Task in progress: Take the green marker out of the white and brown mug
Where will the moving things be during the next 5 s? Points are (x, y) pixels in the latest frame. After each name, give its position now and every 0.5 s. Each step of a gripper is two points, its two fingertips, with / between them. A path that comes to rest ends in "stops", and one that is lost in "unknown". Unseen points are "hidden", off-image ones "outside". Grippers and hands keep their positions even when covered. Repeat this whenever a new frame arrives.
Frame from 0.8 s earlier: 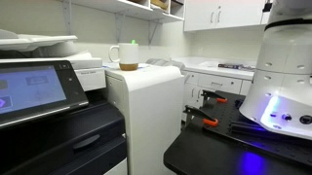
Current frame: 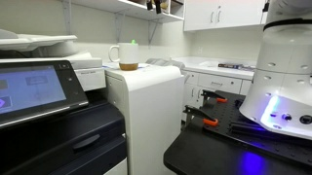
green marker: (129, 53) (129, 53) (129, 53) (129, 53) (129, 53) (129, 53) (129, 53) (129, 51) (131, 41) (132, 31) (134, 25)
gripper: (159, 13)/(151, 10) (149, 23)/(147, 20) (147, 22)/(153, 20) (145, 18)/(154, 16) (138, 30)/(149, 27) (128, 37)/(139, 35) (127, 43)/(135, 41) (128, 46)/(135, 45) (130, 46)/(133, 46) (130, 35)/(133, 35) (139, 16)/(142, 16)

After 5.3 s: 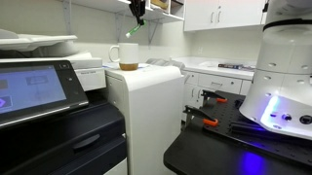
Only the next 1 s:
green marker: (136, 29) (123, 49) (115, 56)
gripper: (140, 25)/(142, 25) (130, 48)/(131, 48) (119, 55)/(120, 56)

